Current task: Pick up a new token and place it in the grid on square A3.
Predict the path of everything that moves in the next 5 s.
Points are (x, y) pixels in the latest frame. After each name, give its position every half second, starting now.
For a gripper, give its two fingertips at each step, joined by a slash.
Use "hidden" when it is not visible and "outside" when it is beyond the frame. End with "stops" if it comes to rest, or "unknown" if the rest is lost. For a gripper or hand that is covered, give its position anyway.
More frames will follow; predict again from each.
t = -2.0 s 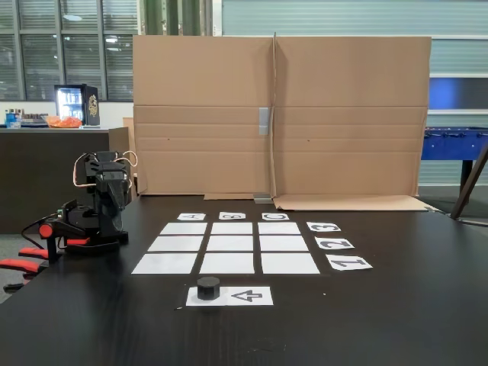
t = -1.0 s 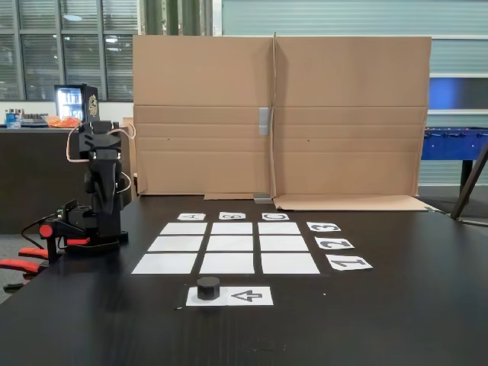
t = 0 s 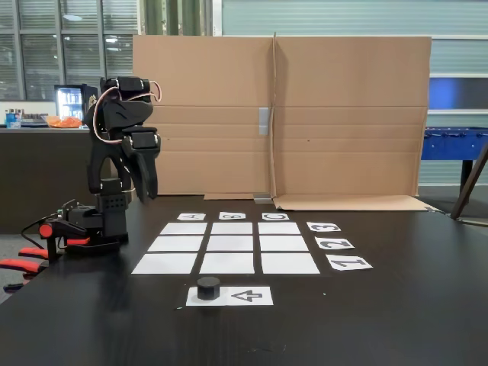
black cylindrical token: (208, 288) (208, 288) (208, 288) (208, 288) (208, 288) (208, 288) (208, 288) (208, 288) (209, 287) (211, 279) (218, 239)
black robot gripper: (143, 202)/(153, 198) (164, 224)/(175, 224) (186, 256)/(201, 259) (202, 274)/(221, 281) (206, 279)/(226, 289) (206, 283)/(223, 294) (204, 287)/(217, 298) (204, 289)/(215, 299) (205, 287)/(216, 296) (206, 280)/(217, 288) (212, 242)/(224, 246)

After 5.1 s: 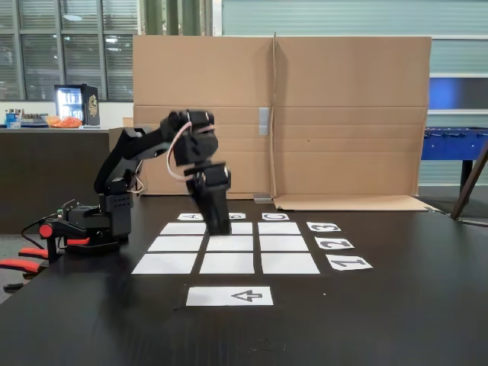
black cylindrical token: (220, 226) (230, 175) (218, 165) (192, 180) (179, 196) (177, 210) (179, 217) (179, 224) stops
black robot gripper: (213, 231)/(226, 233) (223, 181)/(240, 177) (210, 172)/(228, 165) (185, 186)/(199, 181) (174, 202)/(184, 198) (173, 216)/(180, 211) (178, 223)/(182, 218) (179, 228)/(181, 224) (178, 230)/(181, 224) (178, 230)/(183, 221) (183, 222)/(190, 209)

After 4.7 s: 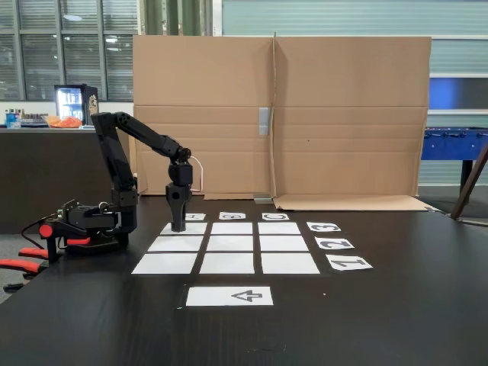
black robot gripper: (178, 230)/(184, 219) (186, 217)/(194, 203) (194, 195)/(204, 179) (197, 145)/(206, 126) (179, 124)/(193, 95) (134, 126)/(146, 90) (93, 141)/(95, 110) (77, 157)/(77, 143) (72, 166)/(71, 155) (67, 175)/(65, 167) (66, 176)/(64, 169)

